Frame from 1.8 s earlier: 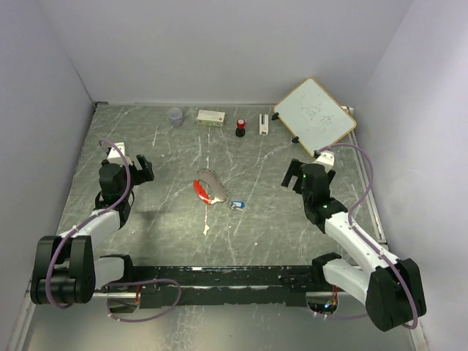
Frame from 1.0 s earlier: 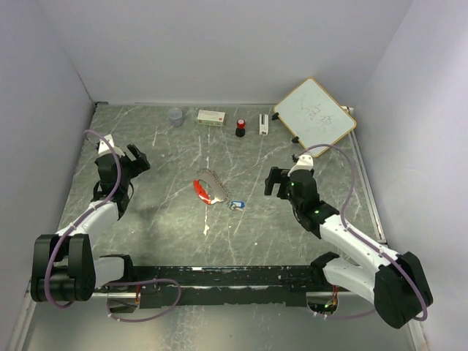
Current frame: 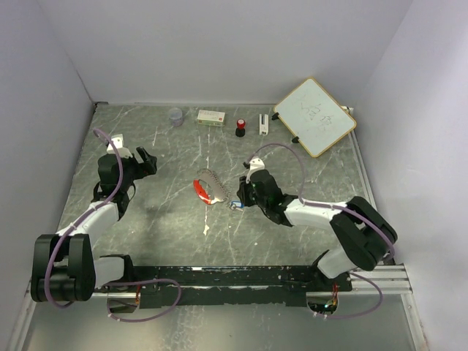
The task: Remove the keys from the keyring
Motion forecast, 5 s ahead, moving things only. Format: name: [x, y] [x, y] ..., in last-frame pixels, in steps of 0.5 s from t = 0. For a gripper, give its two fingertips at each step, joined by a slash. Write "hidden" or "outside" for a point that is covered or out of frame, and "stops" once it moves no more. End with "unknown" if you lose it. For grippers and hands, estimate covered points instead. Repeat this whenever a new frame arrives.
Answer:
metal keyring holder with red handle: [211, 187] [211, 187] [211, 187] [211, 187] [209, 186] hidden hidden [228, 170] [224, 173] [218, 172] [216, 171]
robot's left gripper: [136, 161]/[155, 158] [136, 160]/[156, 157] [137, 160]/[157, 157] [137, 159]/[157, 157] [140, 160]/[159, 158] [146, 153]/[165, 154] [163, 144]/[177, 152] [176, 148]/[186, 160] [197, 151]/[202, 167] [212, 160]/[215, 178] [218, 163]/[221, 174]
robot's right gripper: [237, 193]/[241, 192] [228, 195]/[231, 194] [226, 199]/[229, 198] [225, 200]/[230, 198] [223, 193]/[223, 193] [228, 170]/[229, 169] [233, 151]/[234, 151] [228, 145]/[229, 144] [222, 151]/[223, 151] [220, 153]/[221, 152] [218, 155]/[219, 154]

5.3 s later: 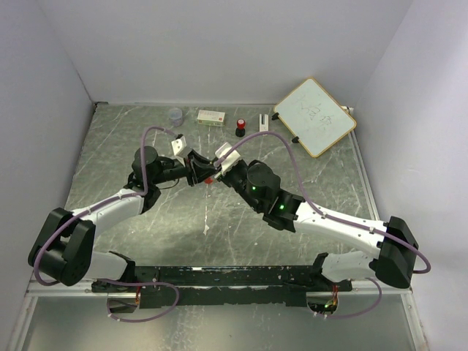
metal keyring holder with red handle: [216, 172] [216, 173] [216, 172] [217, 172] [214, 166] [207, 157] [206, 152] [212, 157] [214, 159] stops
key with blue tag: hidden hidden hidden hidden hidden [213, 149] [211, 143] [217, 148] [220, 151] stops
robot's left gripper: [219, 166]/[220, 169] [219, 164]/[219, 166] [214, 162]/[218, 171] [212, 165]/[216, 173] [214, 169]/[214, 169] [204, 158]/[204, 158] [205, 156]/[205, 156] [211, 160]/[211, 160] [213, 162]/[213, 162] stops
robot's right gripper: [217, 155]/[218, 155] [218, 156]/[219, 155] [218, 155]/[219, 154] [219, 155]/[220, 154] [219, 154]/[220, 153] [226, 155]/[232, 152] [221, 164]/[229, 158] [214, 165]/[224, 158] [215, 162]/[226, 155] [220, 158]/[230, 152] [221, 156]/[231, 151]

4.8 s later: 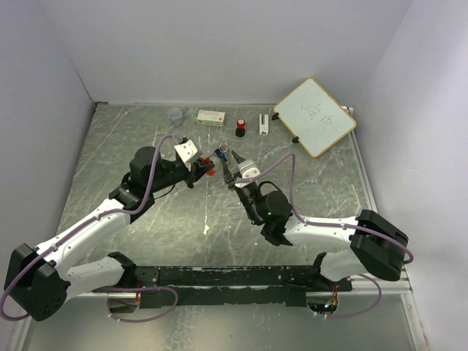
metal keyring holder with red handle: [214, 160] [214, 159] [213, 158] [212, 155] hidden [225, 178] hidden hidden [225, 177] [231, 175] [227, 172]
robot's left gripper: [214, 164]/[214, 164] [213, 163]/[213, 163] [213, 162]/[213, 162] [208, 156]/[208, 156] [203, 148]/[213, 159] [210, 146]/[214, 150] [216, 145]/[222, 154] [221, 149]/[226, 157] [223, 146]/[228, 155] [224, 148]/[229, 156] [226, 149]/[230, 157]
robot's right gripper: [221, 156]/[231, 151] [224, 154]/[230, 151] [223, 151]/[224, 150] [219, 144]/[220, 143] [227, 143]/[228, 143] [234, 151]/[235, 150] [235, 154]/[236, 153] [233, 154]/[235, 153] stops

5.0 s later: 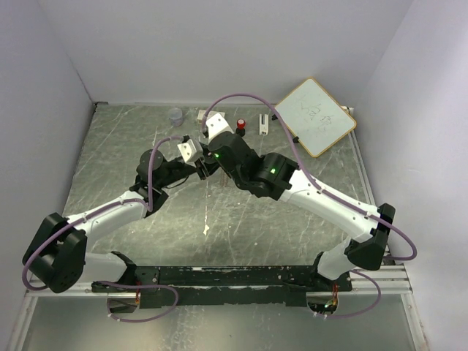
metal keyring holder with red handle: [227, 172] [224, 175] [226, 168] [228, 169] [224, 168] [219, 170] [220, 167] [218, 167] [220, 167] stops
robot's left gripper: [227, 150]/[231, 157] [230, 153]/[230, 153] [224, 145]/[224, 145] [221, 146]/[221, 146] [221, 146]/[221, 146] stops
robot's right gripper: [230, 155]/[232, 154] [232, 154]/[233, 153] [234, 153]/[235, 152] [233, 154]/[235, 154] [233, 153]/[234, 152] [232, 153]/[234, 152] [231, 152]/[232, 151] [231, 150]/[232, 149] [232, 149]/[233, 148] [231, 147]/[232, 146] [231, 145]/[232, 144]

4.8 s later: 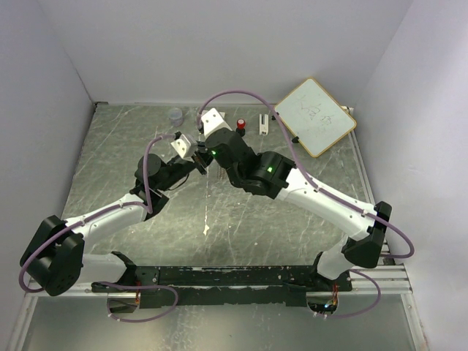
metal keyring holder with red handle: [222, 165] [221, 164] [221, 163] hidden hidden hidden hidden [230, 171] [227, 166] [225, 162] [223, 164]
robot's left gripper: [222, 142]/[222, 142] [223, 142]/[223, 142] [223, 140]/[223, 140] [219, 153]/[222, 157] [212, 149]/[216, 153] [212, 145]/[216, 150] [215, 138]/[221, 146] [218, 136]/[225, 144] [218, 132]/[227, 144] stops
robot's right gripper: [231, 146]/[232, 145] [231, 145]/[232, 144] [230, 142]/[232, 141] [230, 137]/[231, 136] [233, 134]/[234, 133] [234, 135]/[235, 134] [232, 136]/[234, 136] [232, 137]/[233, 136] [231, 139]/[232, 138] stops

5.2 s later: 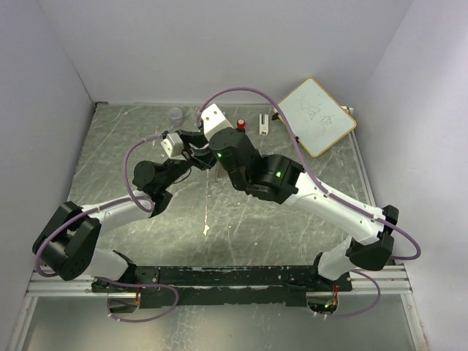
robot's left gripper: [220, 131]/[229, 142] [224, 134]/[227, 138] [223, 134]/[223, 134] [222, 134]/[222, 134] [220, 134]/[220, 134] [220, 137]/[220, 137] [221, 135]/[221, 135] [222, 137]/[222, 137] [220, 141]/[220, 141] [221, 142]/[222, 144] [206, 134]/[216, 147]
robot's right gripper: [228, 140]/[229, 139] [228, 141]/[229, 141] [228, 141]/[229, 140] [229, 141]/[230, 140] [226, 139]/[227, 138] [226, 138]/[227, 137] [225, 136]/[227, 135] [230, 141]/[231, 140] [232, 144]/[233, 143] [232, 145]/[233, 145] [239, 138]/[241, 137]

